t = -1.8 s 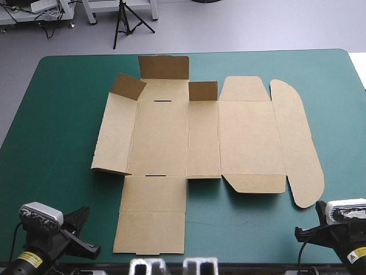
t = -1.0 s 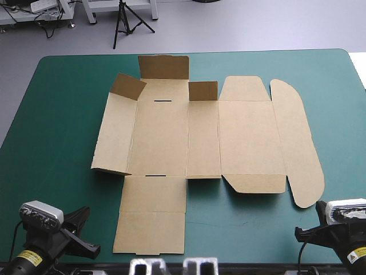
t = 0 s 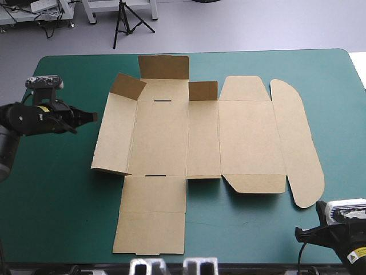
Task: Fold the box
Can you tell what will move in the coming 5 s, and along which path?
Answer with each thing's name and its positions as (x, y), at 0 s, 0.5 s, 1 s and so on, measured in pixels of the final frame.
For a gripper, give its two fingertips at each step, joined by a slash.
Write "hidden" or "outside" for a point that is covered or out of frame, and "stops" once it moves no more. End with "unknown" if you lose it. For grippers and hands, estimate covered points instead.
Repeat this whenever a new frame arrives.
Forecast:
brown cardboard box: (203, 149) (203, 149) (203, 149) (203, 149) (203, 149) (205, 150) (213, 152) (220, 154) (220, 168) (220, 178) (218, 181)
left gripper: (76, 114)/(77, 116) (75, 107)/(74, 111) (84, 110)/(74, 117) (94, 119)/(79, 127) (111, 136)/(96, 142) (131, 136)/(115, 139) (149, 116)/(138, 118) (166, 96)/(161, 98) (183, 87)/(182, 88) (192, 94)/(192, 96) (198, 102)/(197, 104)
right gripper: (317, 203)/(321, 201) (317, 203)/(321, 201) (317, 203)/(321, 201) (317, 203)/(321, 201) (317, 203)/(321, 201) (317, 203)/(321, 201) (317, 204)/(321, 201) (317, 204)/(321, 202) (321, 201)/(325, 198) (342, 156)/(347, 153) (315, 79)/(317, 76)

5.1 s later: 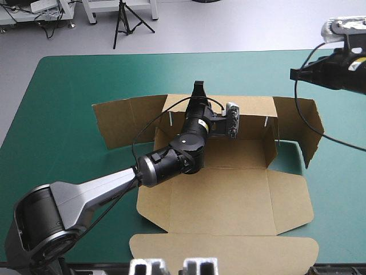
brown cardboard box: (217, 181) (217, 181) (216, 181) (214, 182) (214, 182) (214, 182) (213, 180) (212, 178) (212, 175) (213, 171) (214, 168)
right gripper: (309, 66)/(312, 64) (298, 86)/(299, 83) (292, 100)/(293, 98) (287, 113)/(288, 111) (283, 126)/(283, 123) (281, 137)/(282, 134) (272, 140)/(272, 136) (261, 142)/(262, 138) (257, 138)/(257, 135) (258, 130)/(259, 126) (259, 121)/(260, 117)

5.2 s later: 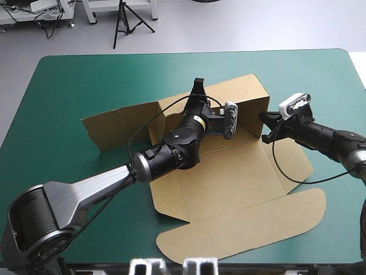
brown cardboard box: (214, 166) (220, 171) (220, 171) (223, 167) (223, 172) (224, 179) (218, 172) (218, 172) (218, 172) (218, 173) (215, 169)
left gripper: (199, 100)/(198, 102) (216, 99)/(212, 120) (240, 108)/(236, 134) (173, 75)/(191, 104) (109, 58)/(135, 76) (70, 59)/(102, 65) (71, 60)/(102, 66) (65, 74)/(95, 80) (65, 98)/(83, 100) (75, 111)/(82, 111) (72, 101)/(73, 104)
right gripper: (260, 117)/(260, 114) (261, 116)/(261, 112) (263, 116)/(263, 112) (271, 110)/(271, 107) (273, 111)/(274, 108) (273, 115)/(274, 112) (264, 118)/(265, 115) (271, 97)/(273, 96) (276, 90)/(288, 89) (259, 101)/(276, 100) (250, 105)/(260, 104)

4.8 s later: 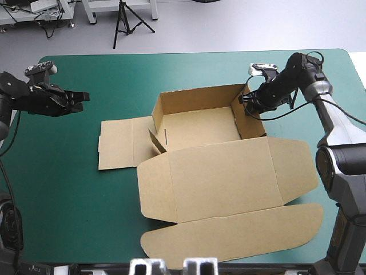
brown cardboard box: (218, 175) (209, 159) (200, 139) (191, 118) (192, 114) (218, 124) (225, 128) (223, 132) (221, 134) (212, 137) (200, 142)
left gripper: (81, 107)/(82, 110) (58, 92)/(58, 95) (58, 80)/(58, 84) (72, 72)/(72, 75) (98, 66)/(98, 69) (135, 67)/(135, 70) (153, 73)/(153, 77) (157, 82)/(157, 86) (157, 89)/(157, 93) (151, 94)/(151, 98) (142, 96)/(142, 99)
right gripper: (245, 113)/(258, 112) (258, 92)/(265, 92) (265, 74)/(269, 74) (268, 57)/(271, 57) (266, 55)/(270, 55) (268, 57)/(271, 57) (264, 62)/(267, 62) (259, 65)/(263, 65) (256, 68)/(260, 68) (248, 74)/(252, 74) (240, 81)/(243, 81)

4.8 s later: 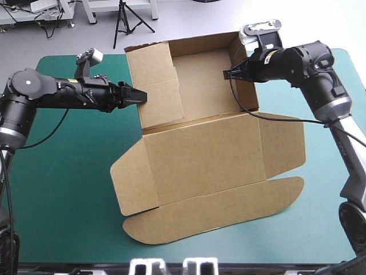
brown cardboard box: (205, 139) (193, 145) (191, 156) (195, 172) (188, 180) (189, 180) (191, 179) (192, 178) (192, 178) (192, 178) (230, 163)
left gripper: (146, 96)/(146, 100) (137, 95)/(136, 99) (136, 102)/(134, 104) (146, 115)/(143, 117) (150, 119)/(146, 120) (153, 120)/(142, 121) (153, 105)/(135, 110) (145, 77)/(129, 86) (113, 101)/(108, 110) (84, 152)/(84, 157) (70, 177)/(71, 182)
right gripper: (242, 78)/(245, 78) (237, 85)/(240, 85) (238, 94)/(241, 94) (240, 107)/(243, 107) (233, 117)/(237, 117) (230, 120)/(239, 118) (230, 112)/(244, 110) (235, 97)/(251, 95) (233, 107)/(249, 105) (231, 117)/(240, 115) (268, 103)/(272, 103)

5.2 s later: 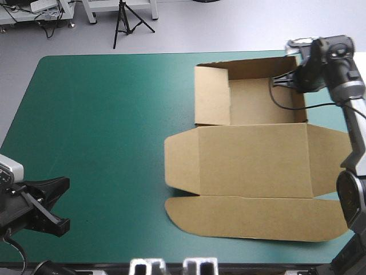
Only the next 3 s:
brown cardboard box: (259, 152) (292, 151) stops
left gripper: (68, 179)/(69, 184) (66, 178)/(67, 183) (60, 177)/(61, 182) (71, 195)/(73, 199) (82, 213)/(85, 216) (89, 222)/(92, 225) (90, 222)/(93, 225)
right gripper: (295, 91)/(299, 91) (356, 104)/(361, 105) (347, 110)/(361, 112) (329, 145)/(339, 146) (312, 180)/(318, 179) (303, 200)/(307, 197) (303, 202)/(307, 200)

